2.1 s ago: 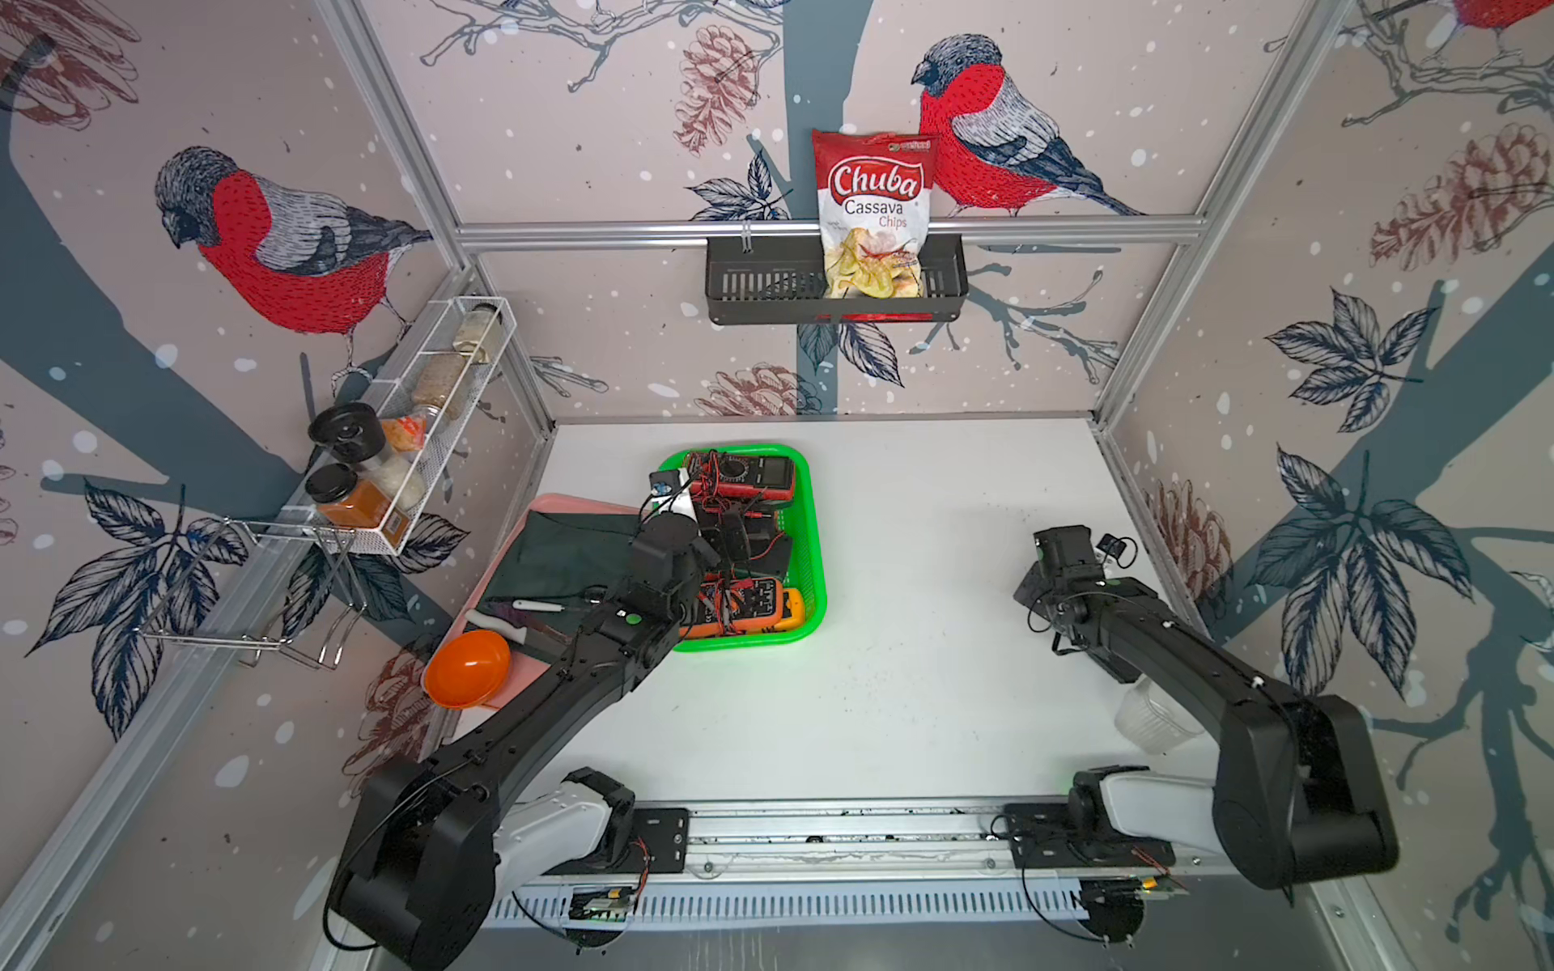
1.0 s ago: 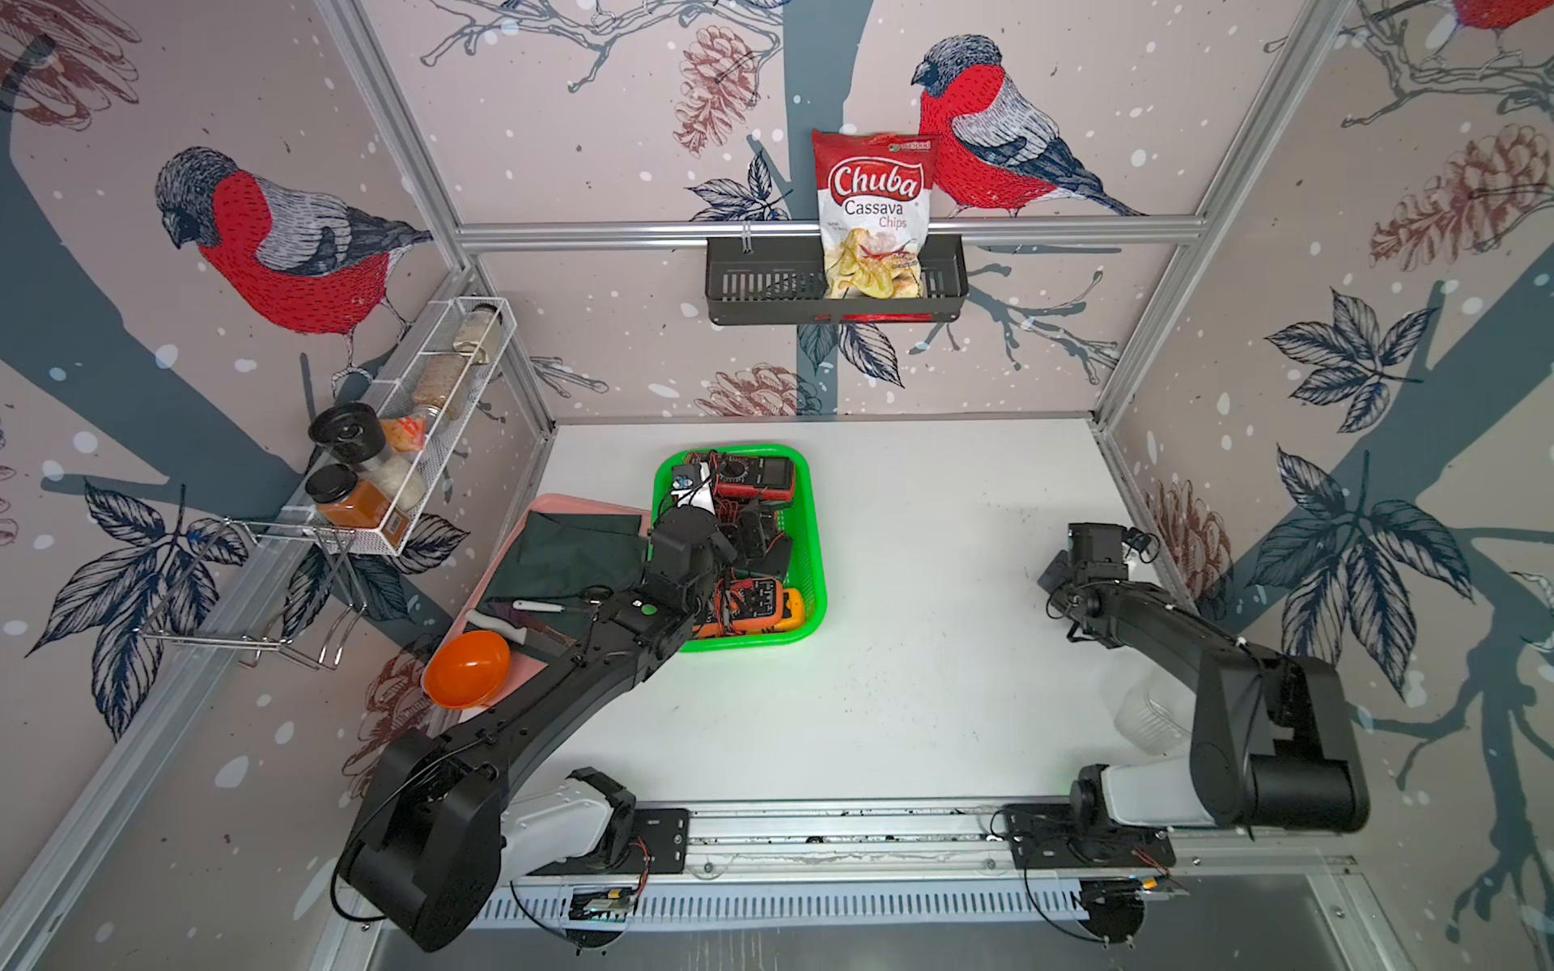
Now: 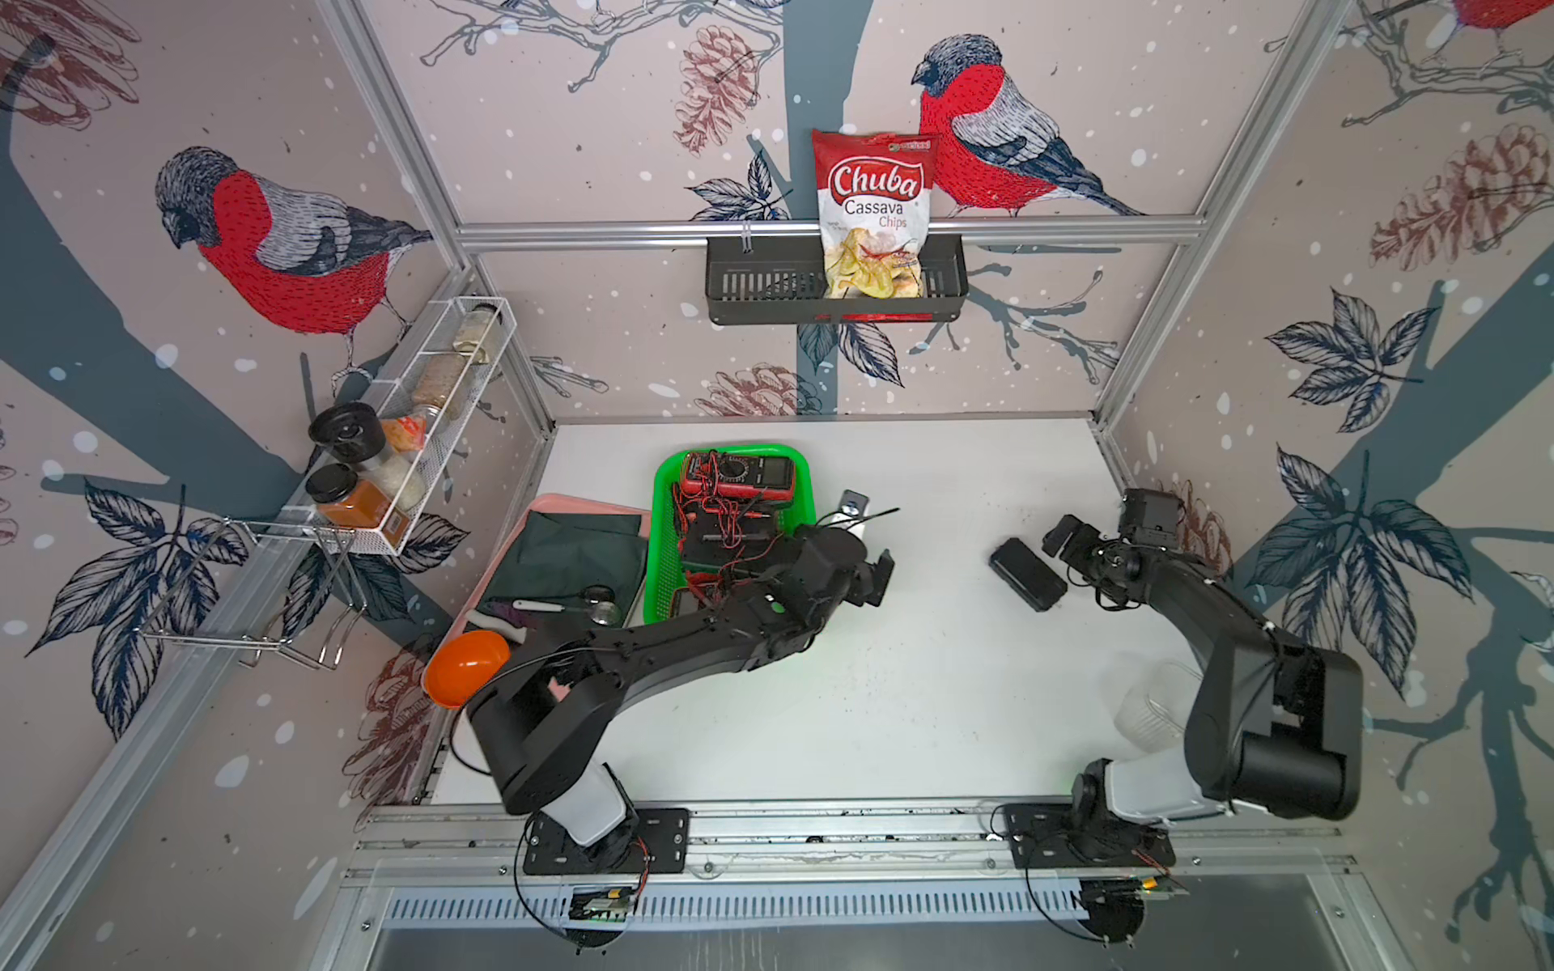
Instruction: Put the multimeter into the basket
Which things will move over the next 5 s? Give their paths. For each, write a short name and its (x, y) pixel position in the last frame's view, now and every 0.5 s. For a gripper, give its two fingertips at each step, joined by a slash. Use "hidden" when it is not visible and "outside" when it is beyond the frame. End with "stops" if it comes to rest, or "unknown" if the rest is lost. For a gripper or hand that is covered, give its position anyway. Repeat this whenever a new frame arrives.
small black multimeter: (1027, 573) (1022, 573) (995, 574) (976, 570) (962, 566) (940, 575) stops
robot's left gripper: (826, 528)/(885, 552) (899, 543)/(948, 579) (905, 546)/(952, 581) (908, 550)/(956, 583) (829, 520)/(889, 537) (687, 518)/(751, 507) (664, 522)/(728, 507) (661, 521)/(725, 506) (663, 517)/(727, 503) (661, 517)/(725, 503) (603, 534)/(664, 510)
robot's right gripper: (1044, 538)/(1091, 572) (1007, 543)/(1048, 573) (966, 553)/(1002, 579) (971, 557)/(986, 566) (955, 553)/(976, 556) (928, 579)/(958, 571) (893, 576)/(918, 569) (924, 580)/(942, 573) (907, 586)/(938, 571) (892, 557)/(950, 547) (906, 561)/(961, 559)

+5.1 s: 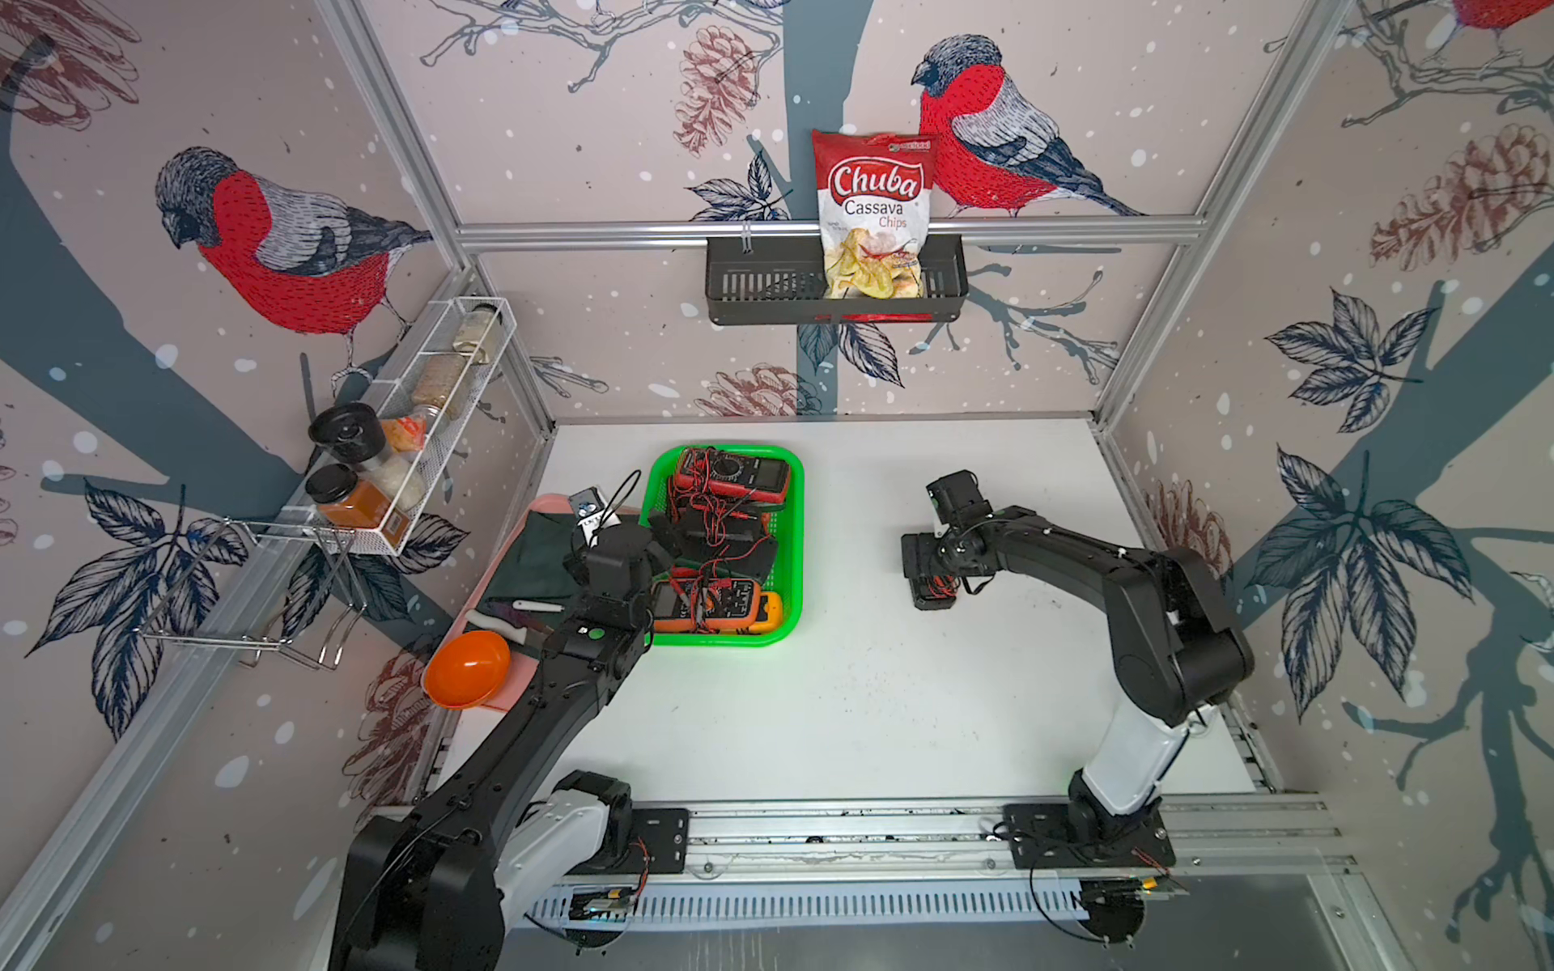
small black multimeter: (930, 570) (925, 570) (847, 529) (782, 536) (742, 558) (721, 578) stops
robot's left gripper: (593, 538)/(653, 512) (607, 548)/(661, 522) (636, 549)/(685, 526) (648, 546)/(692, 521) (582, 547)/(631, 512) (576, 558)/(624, 522) (577, 552)/(624, 516) (551, 551)/(602, 514) (549, 573)/(604, 542) (560, 568)/(618, 546) (545, 575)/(603, 547)
robot's right gripper: (905, 563)/(959, 561) (903, 573)/(935, 568) (834, 534)/(869, 517) (759, 534)/(790, 506) (713, 569)/(738, 534) (700, 601)/(726, 548) (706, 594)/(735, 535) (831, 524)/(885, 493) (1062, 514)/(1126, 542) (1084, 534)/(1141, 570) (1089, 528)/(1146, 563)

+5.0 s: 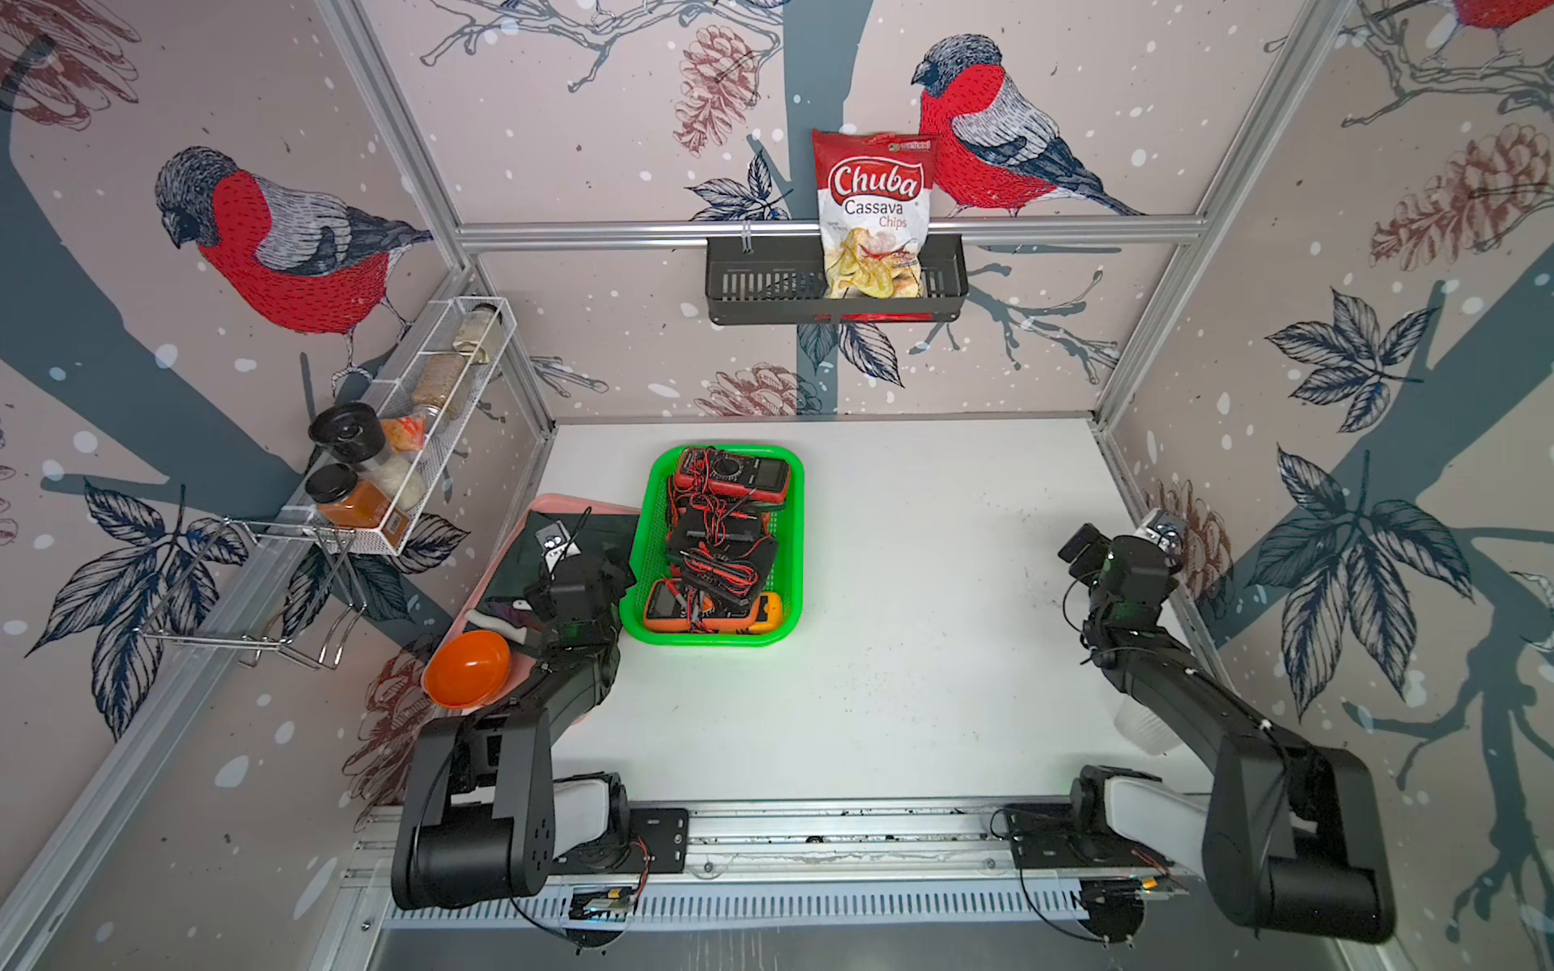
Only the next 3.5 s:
small black multimeter: (721, 578) (721, 578) (721, 578) (728, 578) (779, 578) (799, 580) stops
green plastic basket: (716, 546) (716, 546) (717, 546) (725, 546) (769, 547) (792, 549) stops
robot's left gripper: (546, 574)/(604, 547) (534, 586)/(591, 553) (549, 573)/(603, 541) (586, 549)/(639, 529) (645, 568)/(683, 557) (624, 564)/(675, 562) (610, 552)/(668, 553) (615, 540)/(673, 545)
robot's right gripper: (1088, 528)/(1146, 564) (1088, 524)/(1145, 559) (1086, 525)/(1143, 560) (1088, 525)/(1144, 560) (1090, 526)/(1147, 563) (1085, 532)/(1143, 568) (1075, 552)/(1136, 582) (1042, 542)/(1101, 559)

